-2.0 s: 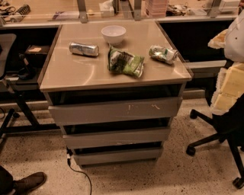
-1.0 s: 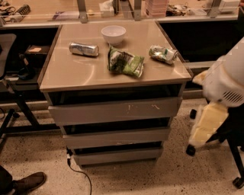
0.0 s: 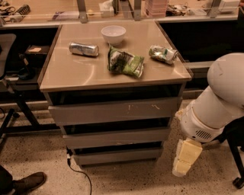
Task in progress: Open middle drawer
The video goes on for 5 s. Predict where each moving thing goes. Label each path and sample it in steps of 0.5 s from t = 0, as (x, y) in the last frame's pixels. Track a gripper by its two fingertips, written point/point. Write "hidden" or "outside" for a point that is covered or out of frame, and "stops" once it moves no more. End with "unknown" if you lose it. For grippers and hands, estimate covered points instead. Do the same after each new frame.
robot gripper: (177, 174)/(176, 115) (167, 177)/(167, 121) (146, 176)/(151, 129) (140, 174)/(147, 131) (138, 175)/(145, 133) (137, 172)/(148, 135) (136, 164)/(148, 133) (136, 158)/(147, 131) (136, 155)/(146, 130) (135, 154)/(145, 131) (136, 157)/(145, 133)

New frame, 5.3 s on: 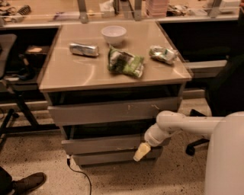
gray drawer: (116, 137) (117, 140) (117, 141) (117, 141) (117, 141) (117, 141) (117, 141) (117, 141) (118, 143) stops
robot gripper: (136, 159)/(145, 134) (142, 174)/(152, 142) (143, 176)/(154, 143) (140, 172)/(151, 140) (135, 166)/(146, 136) (132, 161)/(142, 133) (133, 163)/(141, 135) (135, 158)/(141, 143) (137, 157)/(140, 149) stops

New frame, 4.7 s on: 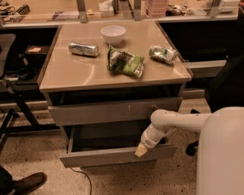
gray drawer: (118, 144) (118, 145) (118, 145) (118, 147) (118, 148) (119, 149) (119, 150) (119, 151) (119, 152) (119, 155) (119, 155)
robot gripper: (138, 156)/(140, 150) (138, 156)/(141, 151) (139, 158)/(141, 152) (140, 160)/(142, 154) (140, 162)/(143, 156) (141, 164)/(144, 158) (142, 166)/(144, 160) (143, 168)/(145, 162) (143, 170)/(145, 164) (144, 174)/(146, 168) (144, 176)/(146, 170)

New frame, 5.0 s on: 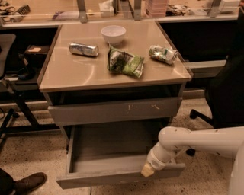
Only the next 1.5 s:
robot gripper: (144, 176)/(146, 170) (145, 177)/(147, 172) (146, 179)/(148, 173) (147, 180)/(149, 175)

